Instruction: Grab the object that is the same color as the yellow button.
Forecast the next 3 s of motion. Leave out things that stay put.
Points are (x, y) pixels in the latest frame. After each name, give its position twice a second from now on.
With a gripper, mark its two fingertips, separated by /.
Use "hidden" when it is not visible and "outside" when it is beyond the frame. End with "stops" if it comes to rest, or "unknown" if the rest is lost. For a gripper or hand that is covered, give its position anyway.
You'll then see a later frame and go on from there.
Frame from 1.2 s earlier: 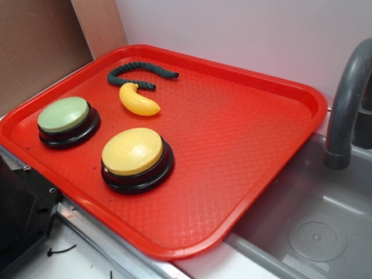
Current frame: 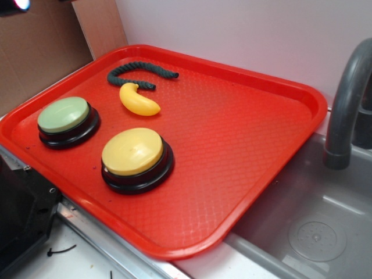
yellow toy banana: (138, 101) (138, 101) (139, 101) (141, 99) (142, 98) (139, 76) (137, 63)
robot's right gripper: (30, 13)/outside (77, 48)/(124, 32) (105, 80)/(145, 63) (118, 105)/(155, 87) (128, 110)/(158, 96) (129, 104)/(153, 95) (127, 48)/(155, 45)

